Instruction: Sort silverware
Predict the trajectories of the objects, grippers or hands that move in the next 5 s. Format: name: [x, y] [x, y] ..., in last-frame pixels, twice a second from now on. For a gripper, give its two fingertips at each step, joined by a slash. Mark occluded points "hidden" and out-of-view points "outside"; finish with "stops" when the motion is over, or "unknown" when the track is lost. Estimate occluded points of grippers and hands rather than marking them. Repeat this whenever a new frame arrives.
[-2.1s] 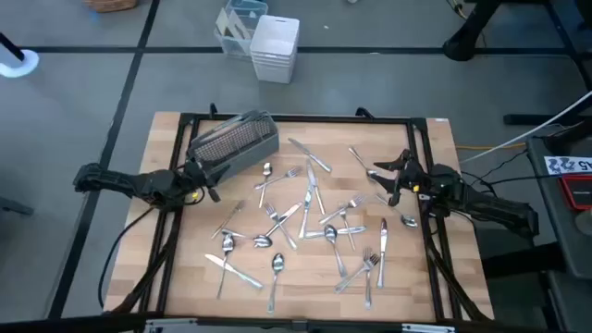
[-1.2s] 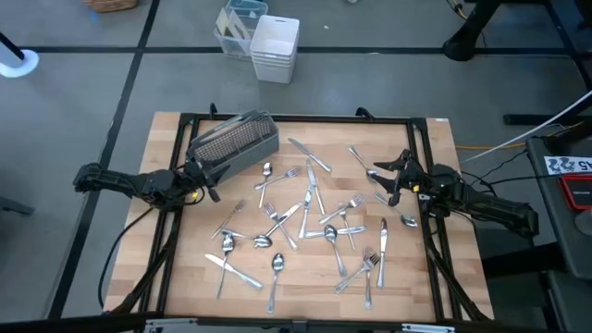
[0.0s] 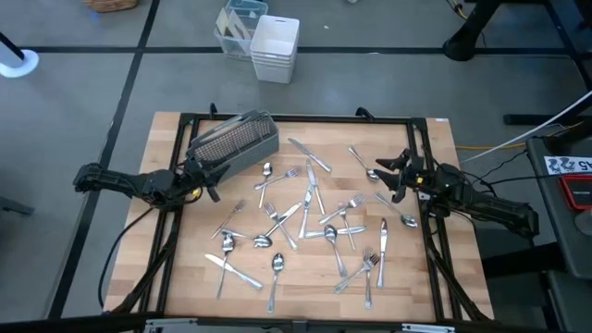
silver spoon: [364, 164] [364, 164] [364, 164] [364, 164] [364, 164] [356, 157] [348, 148] [333, 139] [297, 126] [272, 128] [267, 131]
robot's right gripper: [373, 171]/[375, 162] [373, 165]/[378, 158] [365, 165]/[372, 158] [365, 165]/[373, 159] [366, 170]/[372, 163] [365, 170]/[368, 167] [367, 161]/[367, 160] [344, 126]/[344, 125] [308, 109]/[308, 109] [284, 112]/[284, 112] [280, 116]/[279, 116]

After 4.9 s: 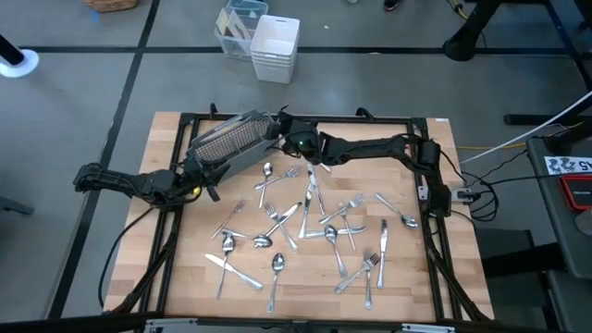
silver spoon: [266, 130] [267, 134] [264, 138] [259, 141] stops
silver fork: [228, 219] [228, 219] [228, 219] [228, 219] [228, 219] [228, 219] [228, 219] [231, 215] [238, 205] [241, 189] [231, 157]
robot's left gripper: [227, 160]/[230, 165] [227, 160]/[230, 165] [227, 160]/[230, 165] [227, 162]/[229, 167] [233, 184]/[234, 189] [229, 210]/[231, 214] [226, 214]/[229, 217] [228, 215]/[231, 219] [237, 212]/[238, 212] [251, 177]/[252, 177] [229, 138]/[229, 138]
robot's right gripper: [281, 114]/[280, 114] [276, 128]/[275, 129] [278, 128]/[272, 130] [283, 118]/[279, 116] [308, 99]/[308, 95] [325, 143]/[325, 138] [323, 180]/[322, 175] [324, 181]/[322, 176] [323, 184]/[322, 179] [323, 198]/[321, 193] [318, 198]/[315, 193]

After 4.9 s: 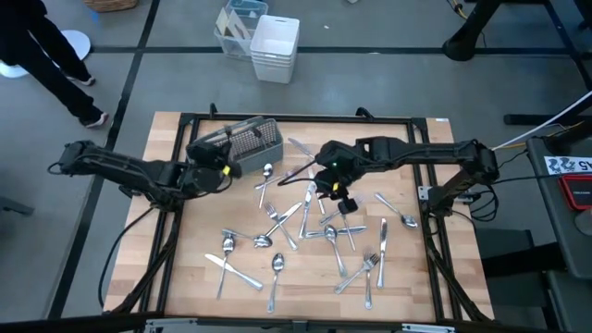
silver fork: [230, 159] [233, 146] [242, 147] [248, 149] stops
robot's left gripper: [230, 140]/[230, 140] [231, 131]/[231, 131] [240, 133]/[241, 134] [247, 140]/[253, 142] [253, 157]/[256, 161] [243, 211]/[245, 215] [236, 225]/[238, 228] [236, 227]/[238, 230] [238, 224]/[241, 228] [240, 219]/[243, 224] [240, 219]/[242, 224]
robot's right gripper: [319, 199]/[317, 194] [316, 198]/[313, 193] [315, 198]/[313, 193] [315, 198]/[313, 193] [316, 198]/[314, 193] [319, 189]/[317, 184] [319, 188]/[317, 183] [318, 185]/[319, 180] [309, 172]/[311, 169] [295, 205]/[297, 202] [282, 229]/[284, 225]

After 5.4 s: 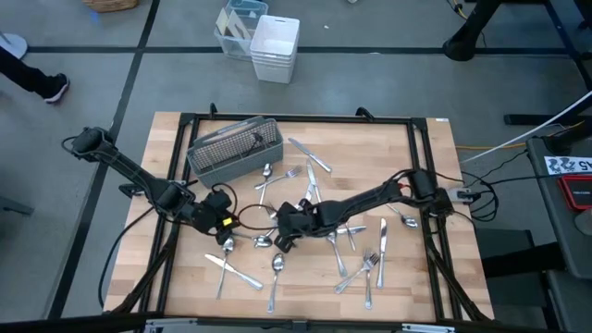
silver fork: [280, 226] [282, 223] [282, 223] [281, 224] [281, 224] [281, 225] [281, 226] [274, 220] [259, 186] [246, 148] [242, 145]
robot's left gripper: [239, 219]/[241, 224] [237, 219]/[240, 224] [237, 219]/[240, 224] [237, 219]/[240, 224] [237, 219]/[240, 224] [237, 219]/[240, 224] [237, 219]/[240, 225] [237, 219]/[239, 224] [228, 211]/[229, 217] [227, 208]/[227, 214] [226, 207]/[226, 213]
robot's right gripper: [281, 228]/[284, 225] [282, 228]/[285, 225] [284, 229]/[285, 228] [283, 233]/[286, 228] [281, 233]/[284, 227] [284, 232]/[288, 226] [286, 230]/[287, 227] [282, 226]/[282, 225] [259, 182]/[260, 181] [237, 136]/[237, 136] [238, 139]/[239, 138]

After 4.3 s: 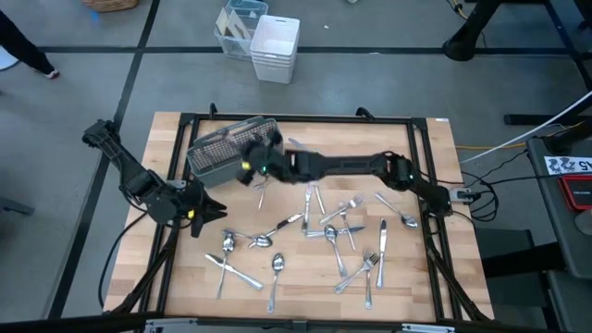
silver fork: [248, 150] [244, 146] [239, 142] [237, 146] [236, 151] stops
robot's left gripper: [227, 208]/[227, 214] [226, 208]/[227, 214] [226, 207]/[226, 213] [226, 207]/[226, 213] [226, 207]/[226, 213] [221, 223]/[221, 228] [211, 246]/[214, 249] [221, 256]/[225, 259] [224, 256]/[229, 259] [222, 257]/[226, 259] [220, 254]/[221, 255]
robot's right gripper: [243, 146]/[243, 145] [235, 136]/[235, 136] [242, 143]/[243, 141] [245, 146]/[246, 144] [244, 148]/[248, 141] [236, 168]/[239, 160] [264, 213]/[264, 204] [293, 233]/[292, 224] [304, 234]/[302, 225] [315, 210]/[315, 201] [333, 184]/[334, 173]

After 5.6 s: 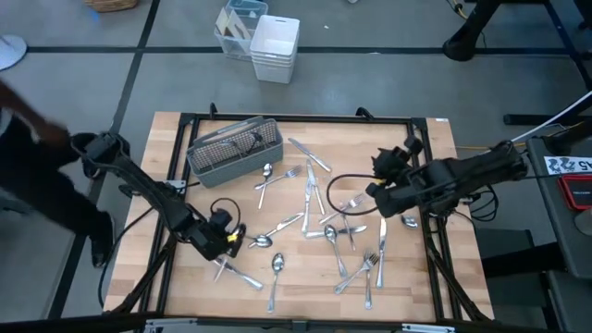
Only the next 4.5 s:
silver spoon: [228, 252] [241, 208] [254, 164] [265, 132] [270, 144] [274, 151] [277, 151] stops
silver knife: [315, 187] [315, 187] [315, 187] [315, 187] [315, 187] [315, 187] [315, 187] [315, 187] [315, 184] [314, 175]
robot's left gripper: [237, 243]/[237, 243] [270, 173]/[271, 173] [261, 116]/[262, 116] [273, 119]/[274, 120] [275, 123]/[278, 126] [276, 137]/[281, 142] [274, 144]/[278, 150] [256, 165]/[259, 170] [255, 176]/[258, 182] [251, 181]/[254, 188]
robot's right gripper: [373, 158]/[379, 151] [348, 193]/[352, 186] [339, 203]/[342, 197] [337, 204]/[341, 197] [337, 206]/[341, 200] [342, 205]/[345, 197] [344, 198]/[345, 191] [346, 208]/[346, 201] [348, 212]/[347, 206] [352, 206]/[352, 204]

